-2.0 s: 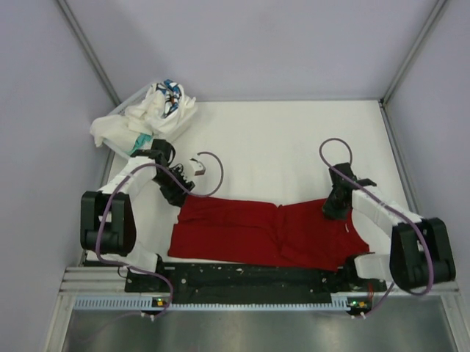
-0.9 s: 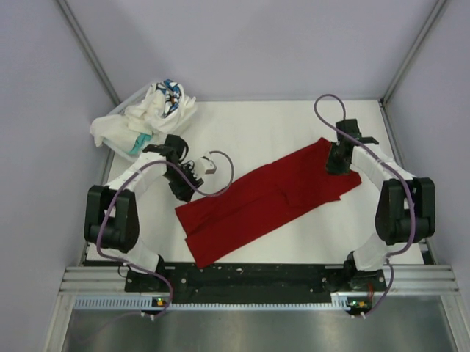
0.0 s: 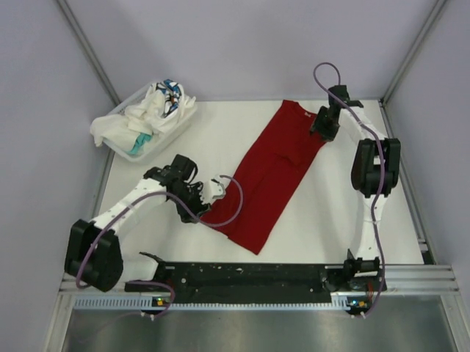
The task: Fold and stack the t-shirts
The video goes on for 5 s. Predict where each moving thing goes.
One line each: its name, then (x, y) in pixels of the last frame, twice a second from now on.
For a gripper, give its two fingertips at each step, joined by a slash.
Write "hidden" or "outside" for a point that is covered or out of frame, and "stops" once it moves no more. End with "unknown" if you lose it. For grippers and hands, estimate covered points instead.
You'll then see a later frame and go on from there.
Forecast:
red t-shirt: (268, 177) (272, 175) (273, 173) (274, 173) (274, 171) (274, 167) (274, 162) (274, 158) stops
robot's left gripper: (195, 211)/(197, 222) (207, 221)/(209, 231) (215, 222)/(212, 239) (217, 215)/(210, 231) (215, 224)/(215, 224) (219, 229)/(219, 229) (240, 164)/(240, 164) (244, 152)/(244, 152) (242, 127)/(248, 136) (241, 179)/(238, 194) (238, 184)/(236, 193)
robot's right gripper: (311, 136)/(320, 141) (305, 134)/(312, 139) (307, 130)/(324, 134) (274, 231)/(276, 207) (267, 247)/(264, 239) (274, 245)/(273, 244) (287, 181)/(288, 181) (292, 168)/(293, 167) (306, 140)/(314, 133) (287, 208)/(288, 191) (291, 204)/(291, 194)

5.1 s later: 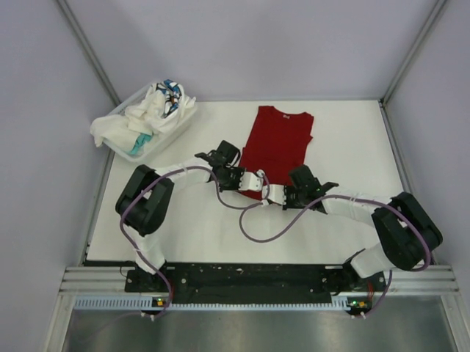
red t-shirt: (275, 156) (277, 170) (270, 196) (272, 193) (273, 185) (272, 180) (272, 178) (275, 174) (286, 162) stops
robot's left gripper: (237, 188)/(237, 189) (231, 202)/(231, 202) (221, 213)/(221, 213) (246, 166)/(246, 166) (246, 157)/(246, 158) (234, 141)/(239, 145) (242, 151)/(243, 152) (243, 151)/(244, 152) (239, 142)/(241, 143) (242, 139)/(250, 144) (241, 148)/(249, 153)
robot's right gripper: (292, 199)/(292, 197) (292, 214)/(292, 213) (295, 229)/(295, 228) (312, 190)/(312, 189) (305, 169)/(306, 169) (301, 148)/(307, 145) (294, 155)/(294, 155) (293, 155)/(294, 155) (307, 138)/(312, 140) (310, 154)/(322, 158) (309, 159)/(311, 160)

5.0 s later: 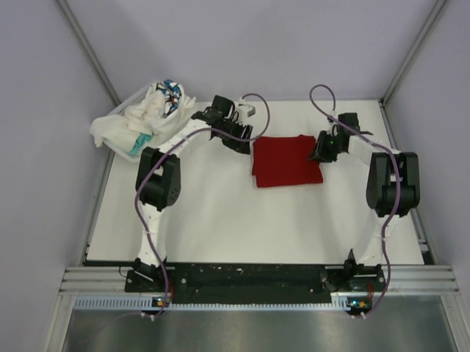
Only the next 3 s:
red t-shirt: (286, 162) (294, 162) (343, 160) (363, 161) stops
robot's left gripper: (241, 148)/(249, 153) (226, 152)/(234, 158) (206, 152)/(215, 158) (200, 150)/(208, 157) (190, 152)/(200, 160) (171, 172)/(192, 181) (171, 177)/(193, 185)
robot's right gripper: (308, 159)/(312, 160) (318, 161)/(319, 161) (373, 155)/(373, 155) (397, 160)/(412, 161) (383, 126)/(414, 132) (325, 185)/(350, 186) (329, 188)/(353, 190)

